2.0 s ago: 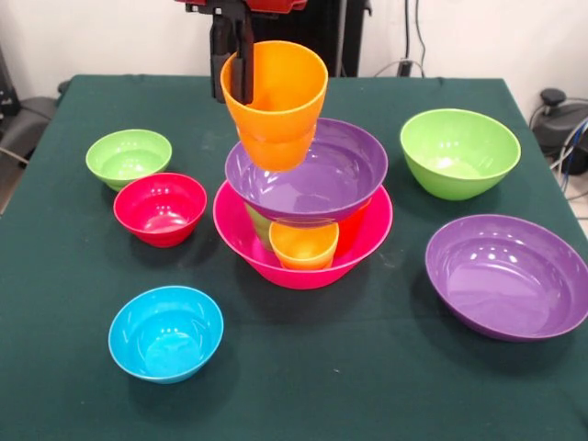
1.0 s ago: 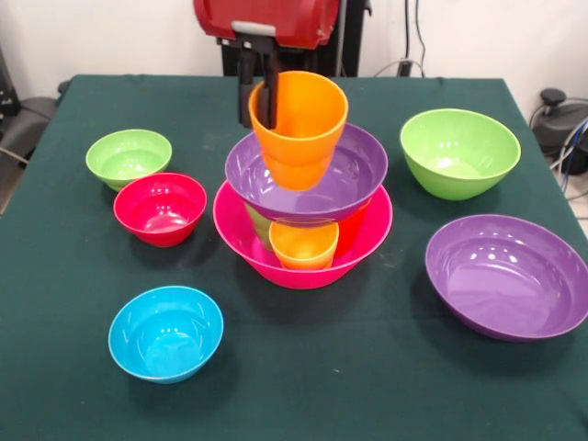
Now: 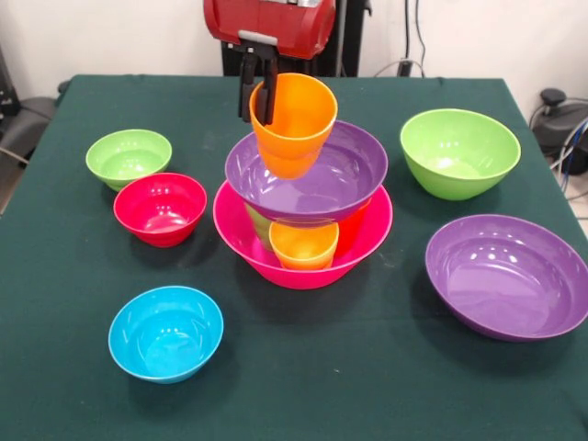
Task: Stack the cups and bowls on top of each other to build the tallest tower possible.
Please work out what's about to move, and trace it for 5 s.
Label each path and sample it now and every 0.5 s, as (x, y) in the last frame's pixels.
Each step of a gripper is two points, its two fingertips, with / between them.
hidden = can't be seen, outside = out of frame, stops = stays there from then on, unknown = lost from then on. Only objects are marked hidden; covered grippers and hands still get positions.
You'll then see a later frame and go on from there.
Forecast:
orange cup: (293, 125) (289, 123) (306, 127) (308, 140) (305, 146) (317, 143) (320, 142) (307, 143) (290, 151) (287, 152) (284, 153)
gripper: (255, 130)/(255, 130) (255, 128)/(255, 128) (275, 131)/(275, 131) (274, 145)/(274, 145) (267, 153)/(267, 153) (288, 149)/(288, 149) (291, 148)/(291, 148) (274, 146)/(274, 146) (291, 152)/(254, 142) stops

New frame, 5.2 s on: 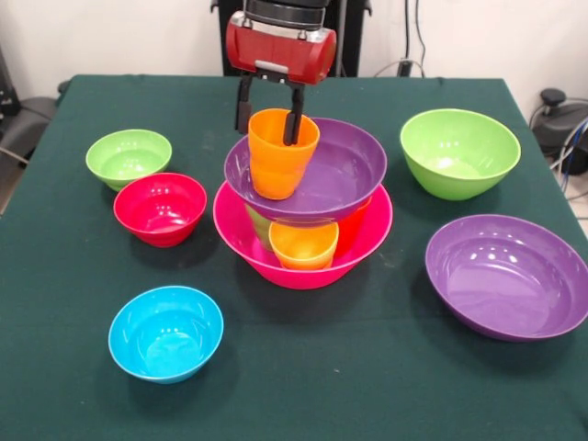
orange cup: (282, 153) (270, 157) stops
gripper: (287, 151)/(251, 142) (265, 140)/(229, 130) (251, 108)/(215, 98) (256, 109)/(219, 99) (241, 134)/(201, 123) (195, 181)/(152, 166) (186, 285)/(141, 266) (256, 390)/(209, 370) (245, 404)/(198, 387) (190, 361)/(145, 344) (201, 336)/(157, 322)

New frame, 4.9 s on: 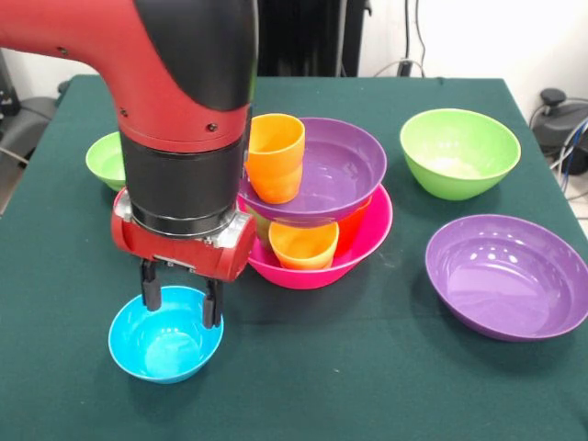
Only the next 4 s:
small blue bowl: (166, 333) (166, 333) (166, 333) (168, 331) (167, 327) (164, 326) (161, 326) (153, 326) (141, 326)
gripper: (203, 336)/(159, 322) (215, 344)/(173, 332) (220, 336)/(180, 326) (240, 329)/(202, 320) (245, 330)/(208, 322) (243, 333)/(206, 325) (228, 335)/(191, 325) (217, 339)/(179, 328) (182, 340)/(182, 340)

